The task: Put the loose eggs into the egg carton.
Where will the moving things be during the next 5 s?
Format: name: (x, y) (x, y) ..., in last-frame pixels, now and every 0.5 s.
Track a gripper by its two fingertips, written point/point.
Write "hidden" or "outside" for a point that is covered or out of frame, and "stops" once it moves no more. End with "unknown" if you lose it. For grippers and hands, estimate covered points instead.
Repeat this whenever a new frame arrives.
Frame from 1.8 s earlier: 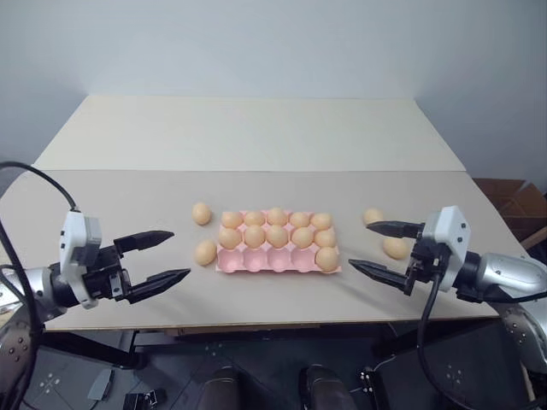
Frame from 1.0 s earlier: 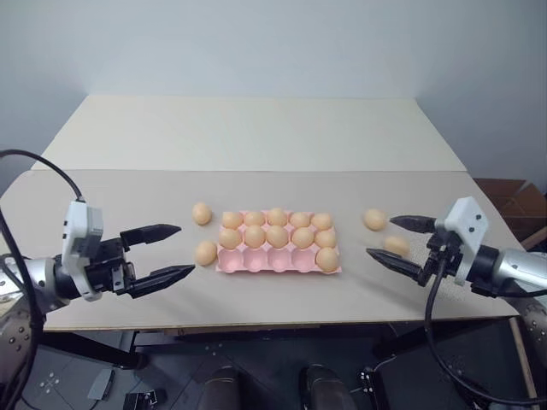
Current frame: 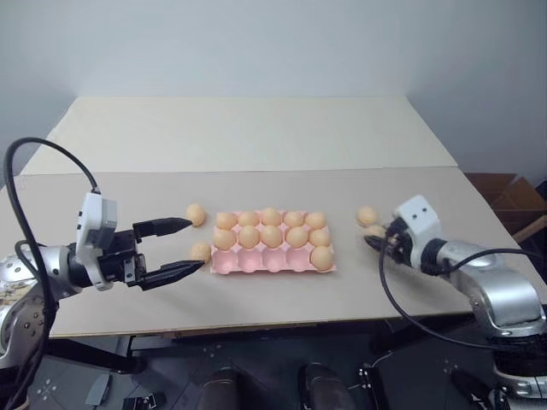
light brown egg: (374, 235) (300, 246) (302, 254) stops
light brown egg: (367, 217) (370, 218) (371, 218) (369, 218) (368, 217) (366, 214) (325, 215) (284, 247) (276, 259) stops
left gripper: (192, 223)/(206, 262) (192, 222)/(206, 261) (170, 226)/(185, 263) (154, 234)/(170, 269) (151, 234)/(168, 267) (152, 230)/(170, 265) (153, 229)/(171, 265) (153, 228)/(171, 264) (153, 226)/(171, 262) (147, 234)/(168, 263) (167, 241)/(190, 263)
right gripper: (386, 228)/(363, 237) (304, 235)/(287, 250) (351, 214)/(329, 240) (385, 223)/(365, 255) (386, 219)/(362, 242) (376, 208)/(356, 221) (336, 213)/(318, 227) (293, 236)/(278, 258) (339, 211)/(317, 243) (369, 218)/(350, 253) (377, 221)/(360, 256)

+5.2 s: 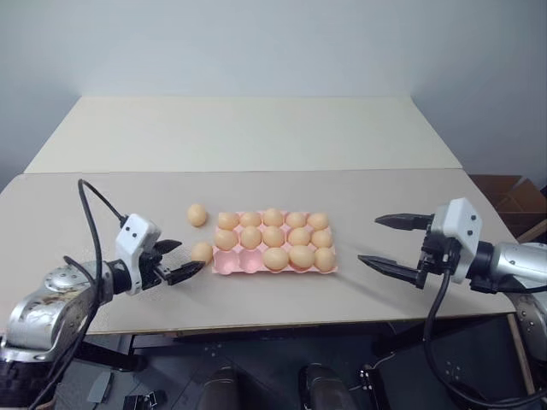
light brown egg: (202, 255) (196, 249) (216, 249) (242, 249) (250, 257) stops
light brown egg: (197, 215) (197, 215) hidden hidden hidden (196, 215) (197, 215) (198, 214) (198, 213) (193, 217) (204, 229)
left gripper: (182, 243)/(205, 263) (189, 242)/(205, 253) (211, 239)/(227, 255) (239, 236)/(252, 257) (204, 230)/(220, 259) (153, 224)/(174, 251) (167, 219)/(189, 236) (180, 214)/(205, 221) (190, 213)/(215, 216) (184, 215)/(205, 217) (199, 221)/(218, 234)
right gripper: (374, 220)/(357, 256) (373, 220)/(356, 256) (372, 218)/(353, 255) (371, 216)/(351, 253) (370, 217)/(350, 252) (368, 216)/(349, 252) (368, 216)/(349, 251) (367, 215)/(348, 251) (366, 214)/(347, 250) stops

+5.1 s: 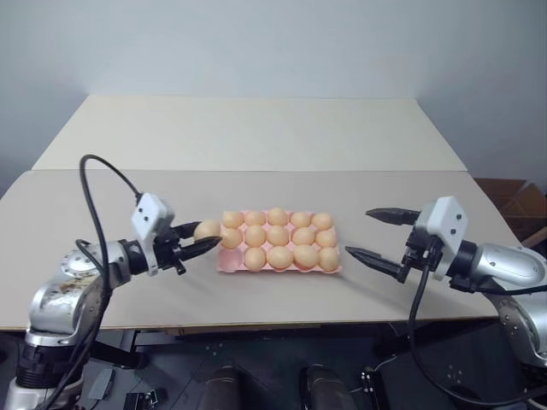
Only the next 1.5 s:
light brown egg: (208, 232) (228, 257) stops
left gripper: (203, 223)/(222, 238) (230, 241)/(242, 262) (193, 237)/(211, 266) (153, 236)/(174, 267)

